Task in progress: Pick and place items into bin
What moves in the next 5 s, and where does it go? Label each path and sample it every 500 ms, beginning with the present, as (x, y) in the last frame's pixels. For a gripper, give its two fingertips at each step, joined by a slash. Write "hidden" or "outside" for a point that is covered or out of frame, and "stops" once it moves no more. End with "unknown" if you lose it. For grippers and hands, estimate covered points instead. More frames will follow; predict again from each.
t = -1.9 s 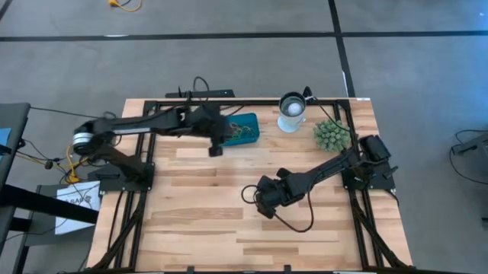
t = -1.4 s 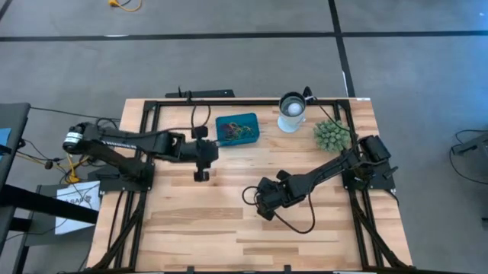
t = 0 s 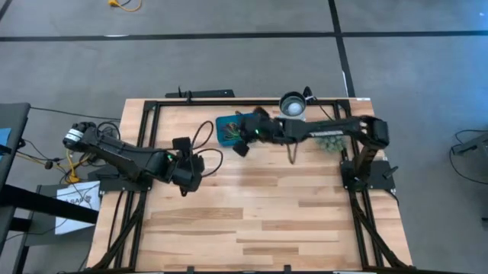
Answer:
robot's left gripper: (197, 157)/(197, 164) (191, 155)/(191, 162) (185, 149)/(187, 155) (162, 126)/(166, 133) (184, 160)/(184, 168) (181, 165)/(180, 173) (180, 154)/(180, 161) (187, 159)/(187, 164) (189, 161)/(189, 165) (192, 165)/(191, 169) (192, 165)/(191, 169)
robot's right gripper: (237, 130)/(237, 130) (234, 123)/(234, 123) (228, 125)/(230, 122) (243, 128)/(245, 123) (270, 167)/(270, 162) (297, 174)/(296, 169) (308, 179)/(306, 173) (312, 178)/(310, 172) (308, 180)/(306, 175) stops

